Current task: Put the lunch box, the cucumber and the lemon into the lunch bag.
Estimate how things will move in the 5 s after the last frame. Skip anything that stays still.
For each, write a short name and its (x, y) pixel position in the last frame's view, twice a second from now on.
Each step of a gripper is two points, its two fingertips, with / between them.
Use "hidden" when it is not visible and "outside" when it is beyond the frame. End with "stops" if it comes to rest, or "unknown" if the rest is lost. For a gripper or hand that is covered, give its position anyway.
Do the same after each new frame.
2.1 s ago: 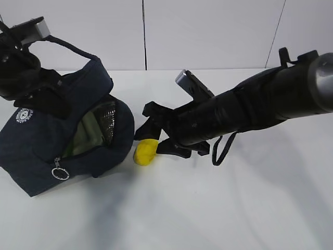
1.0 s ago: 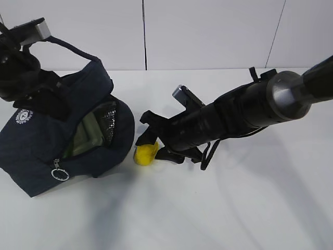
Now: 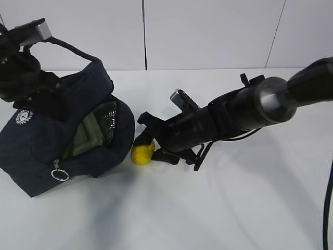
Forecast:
yellow lemon: (143, 153) (141, 147) (144, 140) (146, 122) (131, 115) (111, 118) (108, 123) (108, 121) (109, 121) (108, 121) (100, 114)
robot's left gripper: (69, 117)/(69, 117) (69, 118)/(69, 118) (68, 118)/(69, 118) (69, 118)/(69, 118) (71, 121)/(71, 121) stops
robot's right gripper: (135, 143)/(150, 155) (134, 143)/(144, 150) (143, 132)/(151, 137) (144, 117)/(152, 121) (129, 109)/(136, 115) (109, 106)/(116, 110) (103, 109)/(117, 116) (129, 112)/(140, 119) (135, 122)/(146, 128) (126, 130)/(136, 138) (120, 126)/(120, 126)

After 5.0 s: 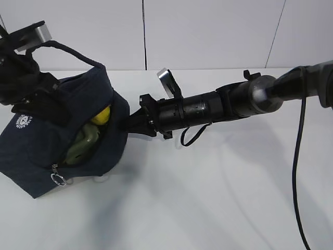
yellow lemon: (100, 114) (112, 107) hidden hidden hidden hidden hidden hidden hidden hidden hidden
navy lunch bag: (63, 132) (84, 128) (140, 122) (157, 127) (158, 130) (159, 133) stops
green lunch box: (80, 141) (98, 136) hidden hidden hidden hidden hidden hidden hidden hidden hidden
robot's left gripper: (70, 124)/(71, 124) (88, 114)/(89, 114) (140, 100)/(141, 100) (153, 118)/(154, 118) (151, 123)/(154, 122) (145, 127)/(157, 122) (93, 78)/(105, 72) (51, 36)/(64, 35) (49, 32)/(62, 30) (49, 29)/(61, 29) (41, 62)/(53, 65)
robot's right gripper: (120, 126)/(120, 126) (136, 110)/(136, 110) (160, 74)/(160, 74) (169, 85)/(169, 85) (170, 87)/(171, 87) (164, 78)/(171, 83) (161, 26)/(167, 31) outside outside outside (282, 66)/(282, 66)

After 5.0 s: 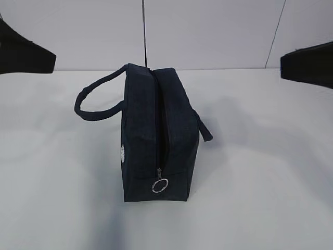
navy lunch bag: (158, 134) (158, 134) (158, 134) (158, 134) (158, 134) (158, 134) (156, 134) (152, 132) (150, 130) stops
robot's left gripper: (41, 62)/(53, 65) (41, 62)/(53, 65) (39, 63)/(50, 67) (38, 63)/(50, 67) (38, 63)/(49, 67) (37, 63)/(49, 67) (36, 64)/(47, 68) (35, 60)/(46, 64) (34, 57)/(46, 61) stops
robot's right gripper: (282, 66)/(282, 66) (227, 111)/(228, 111) (213, 133)/(217, 132) (193, 173)/(198, 164) (182, 198)/(183, 182) (174, 200)/(175, 181) (169, 197)/(172, 179) (154, 201)/(158, 182) (149, 192)/(156, 176) (144, 185)/(152, 171) (144, 192)/(150, 177)

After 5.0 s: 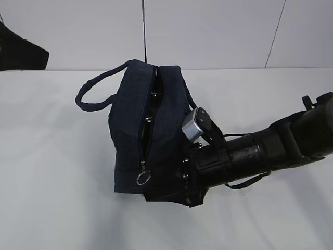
robot's left gripper: (34, 56)/(46, 60) (34, 55)/(46, 60) (34, 55)/(46, 59) (34, 55)/(46, 59) (34, 55)/(46, 59) (34, 55)/(46, 59) (34, 55)/(46, 59) (34, 55)/(46, 59) (34, 55)/(46, 59) (30, 59)/(42, 64) (33, 70)/(45, 76)
robot's right gripper: (144, 193)/(150, 178) (147, 197)/(153, 181) (140, 195)/(147, 179) (138, 193)/(147, 179) (135, 190)/(147, 181) (130, 190)/(140, 180) (135, 189)/(144, 181) (137, 187)/(141, 183) (139, 194)/(139, 194) (139, 197)/(139, 197) (153, 155)/(153, 155)

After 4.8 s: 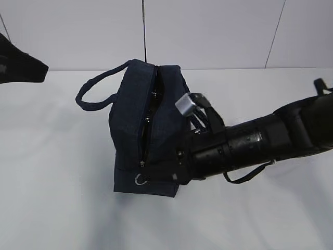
navy lunch bag: (149, 129) (149, 129) (149, 129) (149, 129) (149, 129) (151, 129) (151, 129) (148, 131) (140, 139) (138, 143) (138, 145)
robot's left gripper: (33, 67)/(45, 73) (32, 66)/(44, 72) (35, 102)/(46, 109) (35, 102)/(46, 108) (35, 102)/(46, 108) (35, 102)/(46, 108) (35, 102)/(46, 108) (35, 102)/(46, 108) (35, 103)/(46, 109) (45, 123)/(55, 129) (52, 127)/(62, 133)
robot's right gripper: (140, 176)/(140, 176) (141, 166)/(141, 166) (135, 206)/(135, 206) (124, 212)/(143, 203) (123, 176)/(143, 173) (126, 182)/(143, 180) (134, 182)/(134, 182) (117, 194)/(117, 194) (100, 206)/(100, 206) (102, 197)/(102, 197) (95, 203)/(95, 203)

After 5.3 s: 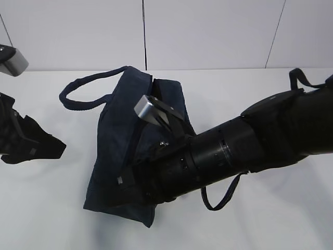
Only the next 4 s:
navy lunch bag: (137, 146) (141, 140) (142, 139) (142, 139) (142, 139) (143, 138) (143, 138) (147, 136) (144, 134)
robot's left gripper: (55, 145)/(65, 151) (67, 141)/(77, 146) (93, 165)/(101, 176) (97, 170)/(107, 188) (111, 186)/(116, 194) (114, 189)/(114, 189) (114, 189)/(115, 189) (116, 187)/(117, 188) (114, 189)/(115, 190)
robot's right gripper: (105, 198)/(105, 198) (117, 184)/(117, 184) (116, 182)/(116, 182) (115, 180)/(115, 180) (114, 179)/(114, 179) (108, 174)/(108, 174) (107, 158)/(107, 158) (119, 133)/(119, 133) (116, 105)/(116, 105)

